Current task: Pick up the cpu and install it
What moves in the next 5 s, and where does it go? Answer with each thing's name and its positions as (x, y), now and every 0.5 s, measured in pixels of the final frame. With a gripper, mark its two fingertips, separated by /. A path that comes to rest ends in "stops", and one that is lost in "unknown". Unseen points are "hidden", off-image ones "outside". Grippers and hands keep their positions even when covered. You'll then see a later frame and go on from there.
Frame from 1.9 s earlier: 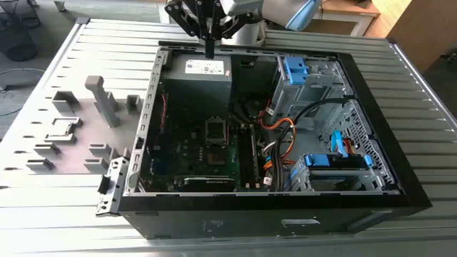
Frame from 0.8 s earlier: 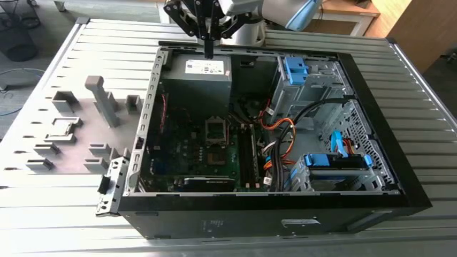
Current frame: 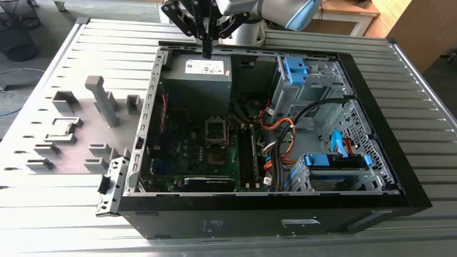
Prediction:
gripper: (208, 58)/(208, 58) (207, 58)/(206, 57) (205, 57)/(205, 57) (203, 57)/(203, 57) (201, 57)/(201, 57) (200, 57)/(200, 57) (199, 57)/(199, 57) (198, 57)/(198, 57) stops

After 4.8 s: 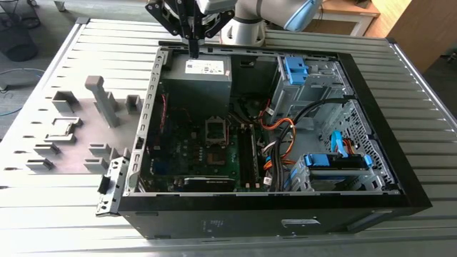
gripper: (196, 57)/(195, 57) (194, 57)/(193, 57) (191, 57)/(191, 57) (188, 57)/(188, 57) (185, 57)/(185, 57) (182, 57)/(182, 57) (179, 57)/(179, 57) (175, 57)/(175, 57) (171, 57)/(171, 57) (167, 57)/(167, 57) (163, 57)/(162, 57)

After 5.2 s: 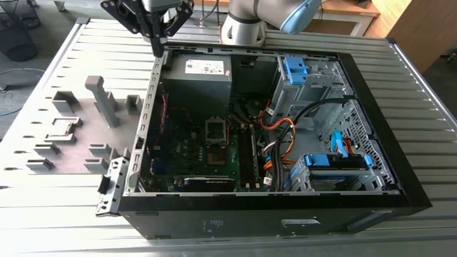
gripper: (161, 57)/(161, 57) (156, 57)/(156, 57) (151, 57)/(151, 57) (146, 57)/(145, 57) (140, 58)/(140, 58) (134, 58)/(134, 58) (128, 58)/(127, 58) (121, 58)/(121, 58) (115, 59)/(115, 59) (109, 59)/(109, 59) (101, 60)/(101, 60)

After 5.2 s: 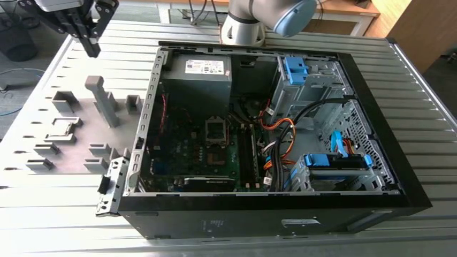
gripper: (97, 60)/(97, 60) (88, 60)/(88, 60) (77, 61)/(77, 61) (67, 62)/(67, 62) (58, 64)/(58, 64) (53, 67)/(53, 67) (50, 69)/(49, 69) (48, 72)/(48, 72) (47, 74)/(47, 74) (47, 74)/(47, 74) (49, 77)/(49, 77)

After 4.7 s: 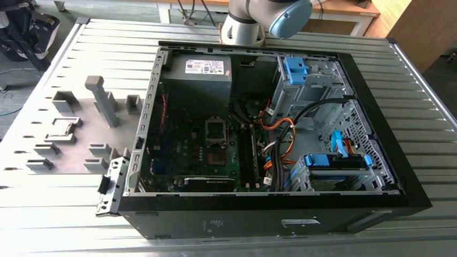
gripper: (48, 75)/(48, 75) (50, 77)/(50, 77) (50, 78)/(50, 78) (50, 78)/(50, 78) (50, 78)/(50, 78) (49, 81)/(48, 80) (47, 84)/(46, 84) (45, 88)/(45, 88) (45, 91)/(44, 91) (45, 94)/(45, 94) (45, 98)/(45, 98)

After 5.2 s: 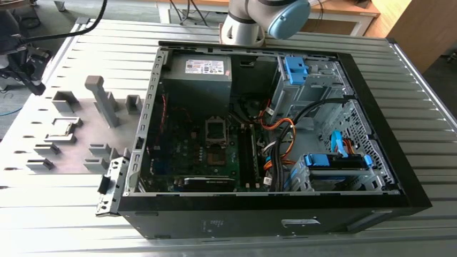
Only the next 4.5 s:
gripper: (45, 99)/(45, 99) (46, 102)/(45, 102) (47, 105)/(47, 105) (47, 106)/(47, 106) (48, 106)/(47, 106) (49, 108)/(48, 108) (50, 111)/(50, 111) (52, 114)/(52, 114) (54, 117)/(54, 117) (56, 120)/(55, 120)

